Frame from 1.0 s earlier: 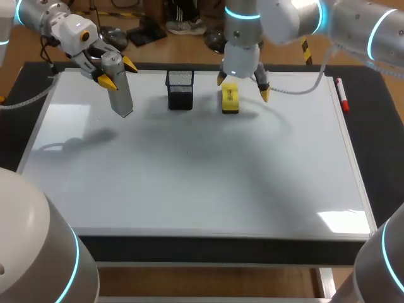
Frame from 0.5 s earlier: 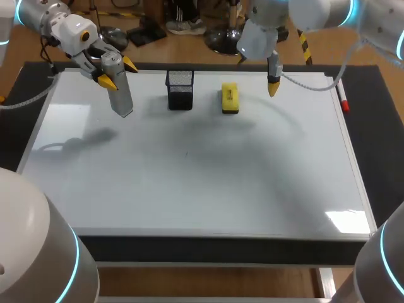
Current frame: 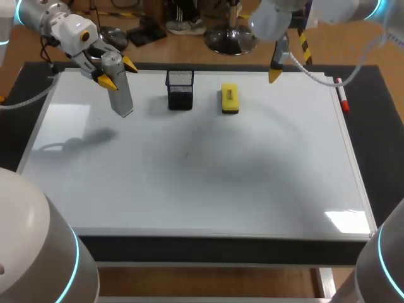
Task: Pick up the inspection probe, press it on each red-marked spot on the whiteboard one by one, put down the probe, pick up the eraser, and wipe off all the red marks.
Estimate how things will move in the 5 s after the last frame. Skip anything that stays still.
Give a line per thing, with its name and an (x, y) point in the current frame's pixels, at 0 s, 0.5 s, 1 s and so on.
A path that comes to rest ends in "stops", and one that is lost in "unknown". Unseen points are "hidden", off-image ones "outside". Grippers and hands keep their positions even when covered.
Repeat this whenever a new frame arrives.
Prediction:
silver inspection probe: (117, 85) (117, 85) (117, 85) (117, 85) (116, 83) (125, 68) (134, 54) (144, 42) (160, 42) (169, 44) (175, 48)
robot's left gripper: (125, 76) (125, 76) (125, 76) (125, 76) (125, 72) (131, 57) (143, 40) (155, 27) (170, 26) (180, 29) (186, 34)
robot's right gripper: (261, 61) (261, 48) stops

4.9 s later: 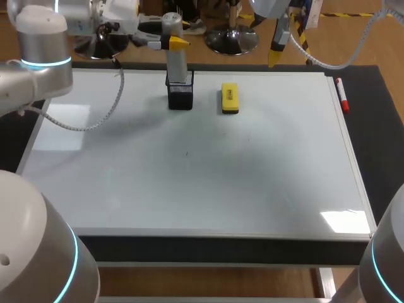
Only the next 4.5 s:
silver inspection probe: (175, 48) (176, 47) (177, 47) (178, 46) (178, 51) (178, 56) (178, 61) (180, 69) (180, 74) (179, 76)
robot's left gripper: (185, 33) (188, 38) (186, 36) (187, 31) (186, 28) (188, 37) (186, 46) (189, 55) (188, 59) (188, 60)

